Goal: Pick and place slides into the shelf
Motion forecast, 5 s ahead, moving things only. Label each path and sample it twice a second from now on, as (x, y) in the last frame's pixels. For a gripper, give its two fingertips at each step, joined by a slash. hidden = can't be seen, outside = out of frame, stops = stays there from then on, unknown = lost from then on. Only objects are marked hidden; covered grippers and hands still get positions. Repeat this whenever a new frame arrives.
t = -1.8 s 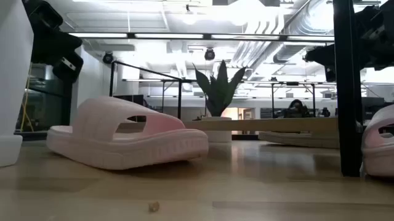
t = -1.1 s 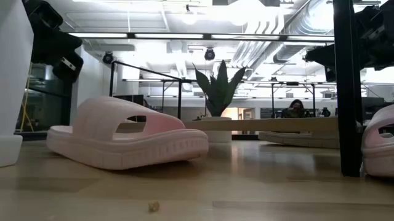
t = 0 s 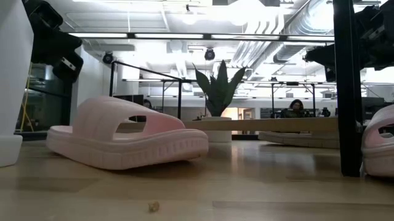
robot's left gripper: (79, 43)/(79, 42) (79, 43)/(79, 42) (79, 43)/(79, 42) (80, 43)/(80, 43) (86, 44)/(86, 44) (89, 45)/(89, 45) (90, 45)/(89, 45) (90, 45)/(89, 45) (90, 45)/(89, 45) (92, 46)/(92, 46) (101, 24)/(101, 23)
robot's right gripper: (306, 58)/(306, 58) (306, 58)/(306, 58) (306, 58)/(306, 58) (305, 48)/(305, 48) (306, 26)/(306, 26) (306, 27)/(306, 27) (292, 36)/(297, 42) (291, 62)/(298, 68) (312, 76)/(320, 82) (324, 80)/(331, 84) (315, 79)/(322, 84)

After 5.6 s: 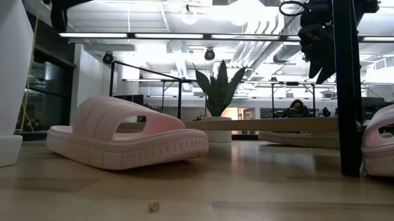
robot's left gripper: outside (102, 2)/(102, 1) (108, 21)/(108, 21) (119, 53)/(119, 53) (121, 69)/(121, 69) (110, 76)/(110, 76) (103, 90)/(106, 86) (95, 109)/(108, 98) (105, 117)/(116, 107) (111, 122)/(122, 112) (116, 125)/(127, 115)

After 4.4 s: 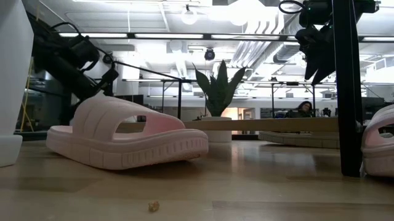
beige slide sandal: (128, 127) (128, 127) (128, 127) (128, 127) (128, 127) (129, 116) (130, 97) (131, 77) (137, 44) (145, 13) (159, 7)
robot's left gripper: (111, 120)/(122, 110) (117, 124)/(127, 113) (121, 126)/(131, 116) (121, 128)/(131, 118) (126, 124)/(129, 120) (129, 120)/(130, 119) (133, 100)/(134, 99) (134, 69)/(134, 69) (140, 25)/(140, 24) outside outside
robot's right gripper: (307, 80)/(313, 85) (305, 80)/(312, 84) (303, 79)/(310, 84) (303, 79)/(309, 84) (302, 79)/(309, 84) (302, 79)/(309, 84) (303, 80)/(309, 84) (303, 80)/(309, 84) (291, 73)/(297, 78) (263, 32)/(265, 41) outside/(252, 9)

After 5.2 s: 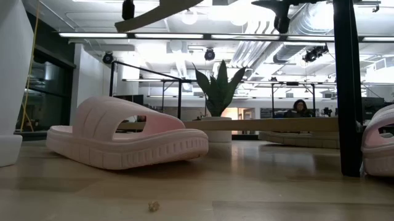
beige slide sandal: (164, 6) (169, 4) (176, 3) (177, 2) (177, 0) (181, 0) (185, 0) (187, 0) (189, 0) (214, 16) (239, 32)
robot's right gripper: outside/(251, 3) outside outside outside outside outside outside outside outside (265, 6)/(265, 6) (272, 26)/(272, 26)

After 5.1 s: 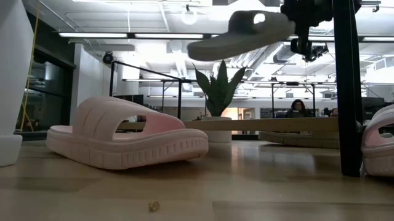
beige slide sandal: (244, 36) (266, 63) (274, 68) (287, 83) (291, 87) (289, 92) (295, 94) (296, 94) (298, 95) (301, 94) (304, 93)
robot's right gripper: (274, 29)/(274, 29) (283, 50)/(283, 51) (289, 62)/(289, 63) (307, 74)/(307, 75) (311, 79)/(311, 79) (309, 91)/(309, 91) (312, 96)/(312, 96) (310, 96)/(310, 97) (313, 100)/(312, 100) (309, 100)/(309, 101) (310, 97)/(310, 97)

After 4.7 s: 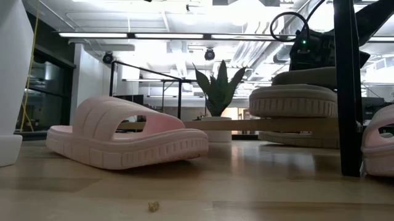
beige slide sandal: (301, 95) (307, 93) (310, 95) stops
robot's right gripper: (312, 102)/(312, 102) (311, 98)/(311, 99) (317, 104)/(317, 105) (317, 103)/(317, 106) (316, 103)/(314, 112) (309, 103)/(308, 113) (313, 105)/(313, 115) (311, 108)/(311, 121) (307, 109)/(307, 121) (290, 106)/(292, 117) (282, 106)/(287, 117)

